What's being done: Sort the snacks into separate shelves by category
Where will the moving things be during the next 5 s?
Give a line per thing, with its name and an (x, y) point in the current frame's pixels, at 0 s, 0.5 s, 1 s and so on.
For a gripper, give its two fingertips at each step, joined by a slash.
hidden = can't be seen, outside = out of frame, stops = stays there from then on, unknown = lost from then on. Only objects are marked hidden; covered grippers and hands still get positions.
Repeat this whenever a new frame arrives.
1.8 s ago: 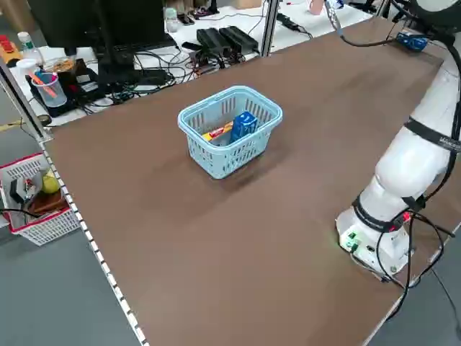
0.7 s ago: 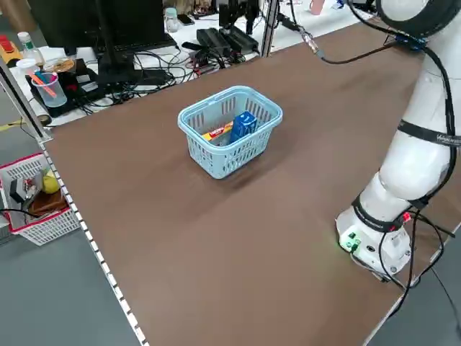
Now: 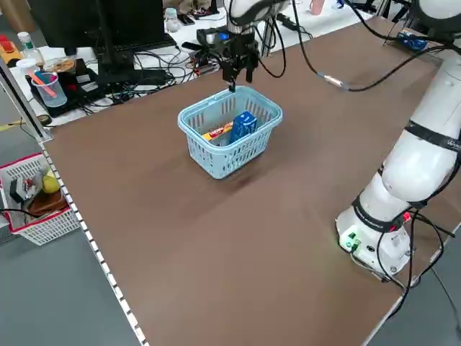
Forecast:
blue cookie box: (242, 135) (242, 135) (241, 135) (242, 127) (248, 89) (272, 57) (312, 48) (330, 63) (349, 78) (352, 78) (355, 78)
left gripper: (232, 91)/(249, 81) (234, 105)/(249, 96) (236, 119)/(249, 110) (238, 121)/(250, 113) (242, 76)/(257, 69) (268, 40)/(283, 35) (312, 34)/(323, 31) (332, 50)/(342, 50) (353, 66)/(362, 68) (356, 67)/(364, 69) (358, 67)/(367, 69)

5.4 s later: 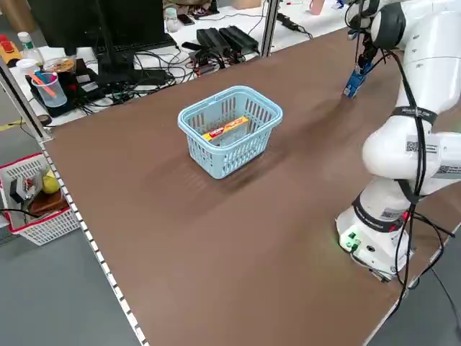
left gripper: (360, 68)/(370, 69) (359, 65)/(371, 67) (354, 60)/(367, 61) (333, 43)/(343, 39) (294, 51)/(296, 43) (244, 75)/(234, 64) (233, 83)/(222, 72) (233, 88)/(222, 76) (232, 92)/(223, 81) (232, 96)/(223, 85) (232, 100)/(223, 90)

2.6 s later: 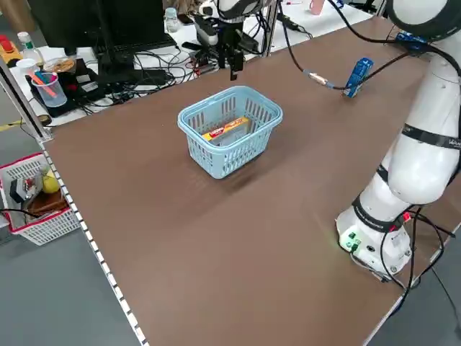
yellow snack box: (227, 138) (227, 136) (226, 135) (226, 134) (226, 133) (226, 132) (225, 131) (225, 129) stops
left gripper: (233, 80)/(222, 68) (233, 84)/(222, 73) (233, 88)/(223, 77) (232, 93)/(223, 82) (232, 97)/(223, 86) (232, 101)/(224, 91) (231, 105)/(224, 95) (231, 109)/(224, 100) (231, 114)/(224, 104) (230, 118)/(225, 109) (230, 122)/(225, 113)

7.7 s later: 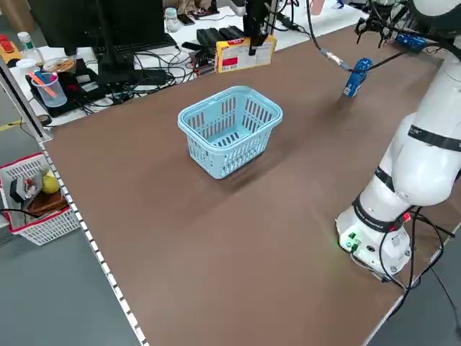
blue cookie box: (358, 78) (358, 78) (358, 78) (358, 78) (358, 78) (358, 78) (358, 78) (357, 78) (366, 72) (378, 65) (390, 57)
yellow snack box: (246, 54) (251, 59) (251, 60) (251, 60) (251, 60) (251, 60) (251, 60) (251, 60) (252, 59) (253, 58) (261, 55)
left gripper: (251, 55)/(248, 47) (258, 60)/(254, 51) (257, 60)/(254, 52) (257, 61)/(254, 52) (257, 61)/(254, 52) (258, 61)/(254, 52) (258, 61)/(254, 52) (258, 61)/(254, 53) (259, 60)/(255, 52) (260, 58)/(256, 50) (268, 56)/(264, 48)
right gripper: (357, 43)/(379, 48) (354, 47)/(375, 52) (355, 53)/(376, 58) (356, 57)/(376, 62) (355, 58)/(376, 63) (355, 60)/(375, 65) (356, 61)/(373, 66) (358, 62)/(370, 67) (365, 58)/(377, 62) (373, 53)/(386, 55) (383, 47)/(397, 47)

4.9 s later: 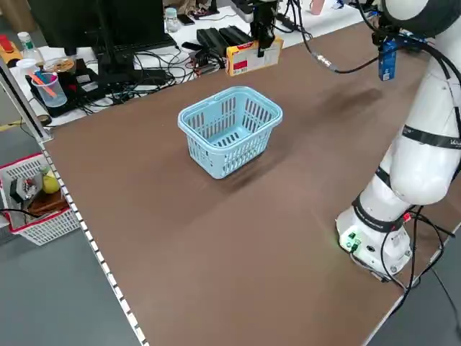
blue cookie box: (387, 60) (402, 46) hidden hidden hidden hidden hidden hidden hidden hidden hidden
yellow snack box: (254, 56) (289, 51) (321, 58) (336, 68) (342, 76) (346, 83) stops
left gripper: (261, 57)/(257, 49) (296, 50)/(292, 43) (328, 57)/(324, 49) (344, 67)/(340, 61) (350, 75)/(345, 69) (355, 81)/(349, 76) (354, 85)/(348, 79) (358, 77)/(345, 67) (336, 59)/(322, 48) (309, 39)/(294, 29) outside
right gripper: (380, 49)/(394, 49) (395, 38)/(408, 39) outside outside outside outside outside outside outside outside outside

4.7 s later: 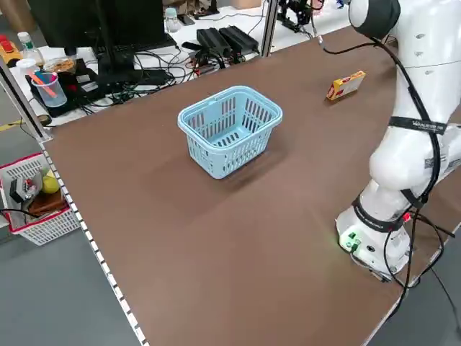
right gripper: outside outside outside (382, 52)/(395, 49) (374, 54)/(386, 51) (373, 51)/(379, 52) (369, 50)/(375, 54) (363, 52)/(372, 58) (361, 54)/(371, 61) (359, 56)/(370, 64) (358, 58)/(370, 67)

